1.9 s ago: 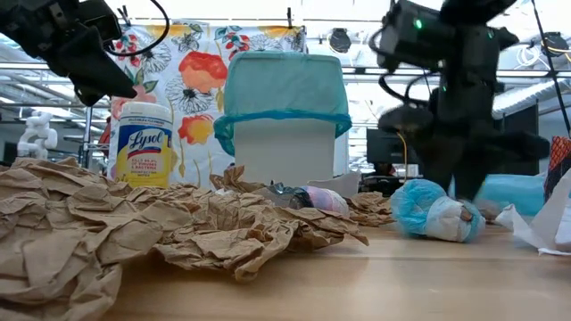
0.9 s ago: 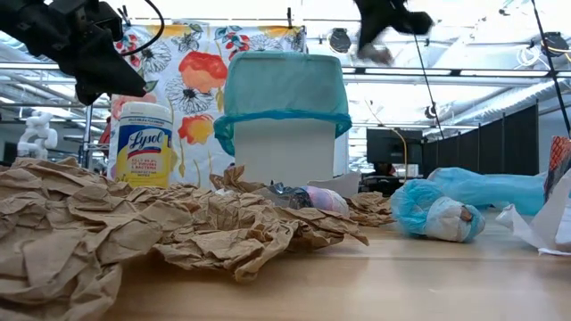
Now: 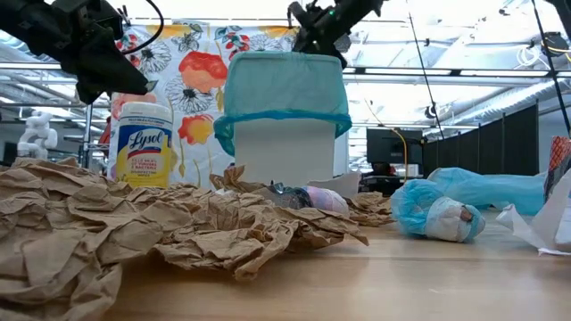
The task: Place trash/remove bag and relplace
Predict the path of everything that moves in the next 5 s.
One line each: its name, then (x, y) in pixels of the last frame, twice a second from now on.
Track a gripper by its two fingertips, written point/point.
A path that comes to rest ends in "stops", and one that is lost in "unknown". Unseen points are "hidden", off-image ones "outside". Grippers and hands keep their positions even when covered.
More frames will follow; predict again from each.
brown paper scrap: (185, 194) (185, 194) (185, 194) (185, 194) (185, 194) (185, 194) (216, 105) (248, 15) (269, 44) hidden hidden
robot's left gripper: (146, 94)/(147, 86) (144, 96)/(144, 87) (161, 96)/(158, 89) (178, 129)/(171, 126) (173, 188)/(162, 188) (194, 199)/(193, 199) (207, 114)/(207, 114) (238, 6)/(238, 6) (264, 39)/(264, 38) (258, 35)/(261, 30) (221, 32)/(221, 23)
robot's right gripper: (287, 63)/(291, 66) (313, 36)/(319, 44) (383, 53)/(391, 59) (374, 130)/(385, 137) (398, 137)/(411, 146) (415, 123)/(430, 135) (412, 120)/(425, 130) (376, 156)/(387, 169) (330, 145)/(336, 155) (329, 146)/(334, 155) (332, 126)/(336, 138)

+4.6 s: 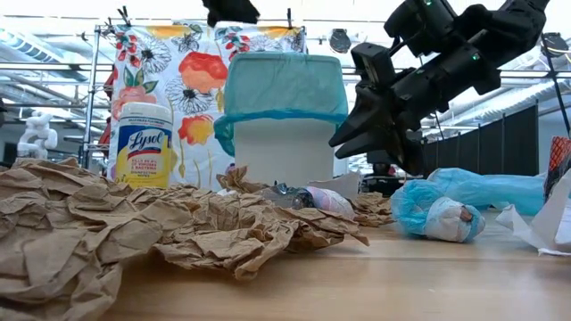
white paper scrap: (336, 188) (336, 188) (336, 188) (336, 188) hidden hidden hidden hidden hidden hidden (323, 67)
long brown paper scrap: (368, 210) (368, 210) (368, 210) (368, 210) (366, 209) (365, 208) (364, 207) (365, 207) (389, 208) (474, 205) (510, 205)
jagged brown paper scrap: (244, 185) (244, 185) (244, 185) (244, 185) (243, 184) (242, 184) (242, 184) (241, 184) (242, 185) (269, 190) (281, 194)
pink wrapped bundle: (327, 204) (327, 204) (327, 204) (327, 204) (326, 204) (325, 204) (325, 203) (325, 203) (335, 206) (370, 213) (383, 216)
blue and white wrapped bundle: (437, 212) (437, 212) (437, 212) (437, 212) (437, 212) (437, 212) (437, 212) (437, 212) (441, 213) (458, 216) (467, 218)
robot's left gripper: (255, 19)/(257, 13) (214, 39)/(215, 29) (191, 74)/(191, 63) (166, 97)/(166, 86) (124, 144)/(126, 134) (109, 154)/(114, 145) (110, 151)/(114, 140) (120, 142)/(123, 131) stops
robot's right gripper: (330, 145)/(335, 155) (332, 118)/(336, 131) (338, 85)/(340, 93) (334, 138)/(332, 141) (348, 194)/(345, 193) (313, 153)/(311, 153) (289, 150)/(300, 156) (295, 160)/(324, 172) (299, 228)/(321, 231) (315, 155)/(315, 155) (303, 39)/(303, 39)

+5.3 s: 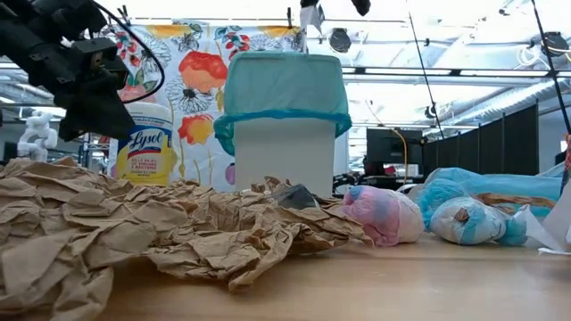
long brown paper scrap: (510, 205) (510, 205) (510, 205) (510, 205) (510, 205) (507, 205) (428, 157) (310, 29) (302, 24) hidden hidden
robot's left gripper: (129, 140)/(133, 130) (153, 116)/(157, 104) (153, 117)/(157, 104) (150, 115)/(153, 103) (147, 112)/(148, 98) (152, 116)/(155, 104) (153, 118)/(157, 106) (153, 123)/(158, 111) stops
robot's right gripper: (302, 6)/(302, 6) (294, 48)/(298, 51) (322, 35)/(331, 42) (399, 71)/(410, 77) (455, 168)/(458, 172) (473, 219)/(468, 219) (440, 189)/(440, 189) (314, 39)/(314, 39) (307, 32)/(308, 33) (312, 46)/(319, 53) (350, 42)/(357, 52)

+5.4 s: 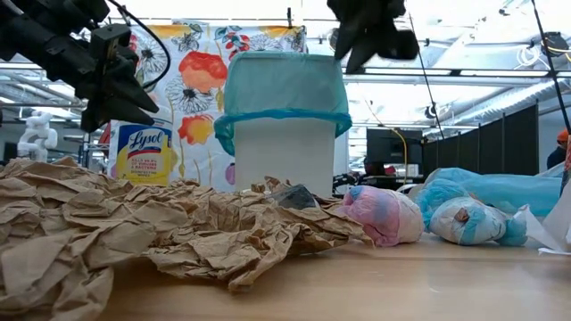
jagged brown paper scrap: (281, 194) (284, 196) (299, 172) (326, 72) (315, 1) (304, 37) hidden hidden hidden hidden hidden
black wrapped bundle: (293, 203) (296, 203) (305, 198) (322, 204) (330, 210) stops
robot's left gripper: (153, 123)/(157, 112) (151, 122)/(153, 110) (144, 127)/(146, 116) (145, 127)/(147, 115) (151, 110)/(152, 97) (163, 100)/(164, 84) (175, 64)/(177, 48) (142, 36)/(138, 13) outside outside outside
robot's right gripper: (337, 64)/(348, 75) (311, 177)/(328, 183) (320, 214)/(322, 214) (351, 71)/(351, 71) (322, 1)/(322, 1) (311, 44)/(312, 45) (305, 55)/(312, 59) (334, 16)/(340, 25) outside outside outside

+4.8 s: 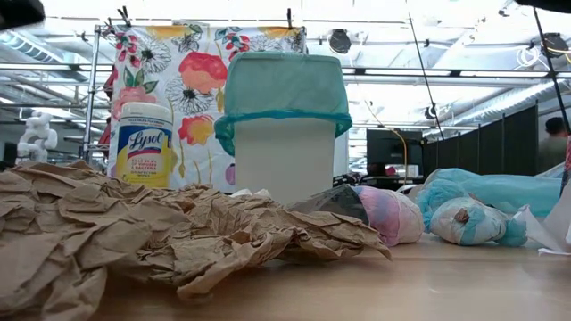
crumpled brown paper: (61, 237) (75, 239) (153, 95) hidden hidden (273, 26) hidden hidden hidden hidden hidden
large crumpled brown paper sheet: (227, 235) (232, 237) (244, 211) (246, 195) (241, 216) (241, 216) (241, 216) (241, 216) (241, 216) (241, 216) (245, 218)
black wrapped bundle: (330, 210) (330, 210) (337, 210) (341, 210) (341, 210) (341, 210) (341, 210) (341, 210) (341, 210) (342, 210) (347, 210)
robot's left gripper: outside outside (53, 13)/(52, 12) (237, 3)/(237, 3) outside (262, 30)/(264, 28) (266, 39)/(270, 35) (263, 36)/(267, 24) (241, 116)/(252, 103) (227, 210)/(242, 204) (261, 167)/(261, 167)
robot's right gripper: outside outside (493, 36)/(488, 64) (474, 76)/(465, 97) (463, 116)/(459, 127) (431, 124)/(431, 134) (425, 125)/(426, 134) (427, 124)/(427, 134) (438, 121)/(438, 132) (460, 115)/(459, 127) (480, 107)/(479, 121)

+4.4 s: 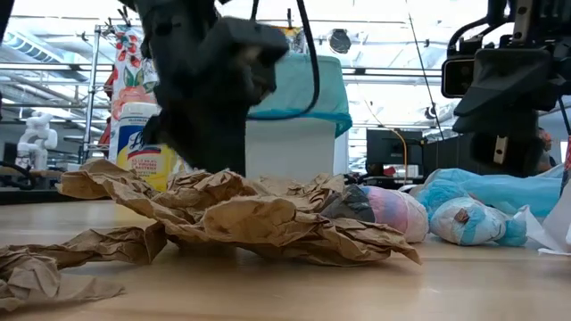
large crumpled brown paper sheet: (241, 216) (245, 218) (249, 220) stops
black wrapped bundle: (341, 210) (346, 210) (351, 210) stops
robot's left gripper: (222, 196)/(237, 189) (255, 199)/(256, 199) (275, 33)/(275, 33) (268, 32)/(268, 31) (269, 46)/(274, 43) (253, 31)/(258, 25) (210, 2)/outside (102, 32)/(122, 10) outside outside outside
robot's right gripper: (456, 116)/(455, 128) (479, 108)/(478, 121) (473, 115)/(472, 128) (440, 120)/(441, 131) (425, 122)/(427, 132) (425, 122)/(427, 132) (426, 122)/(427, 131) (430, 123)/(431, 132) (434, 123)/(434, 132) (440, 122)/(440, 132) (441, 123)/(440, 133)

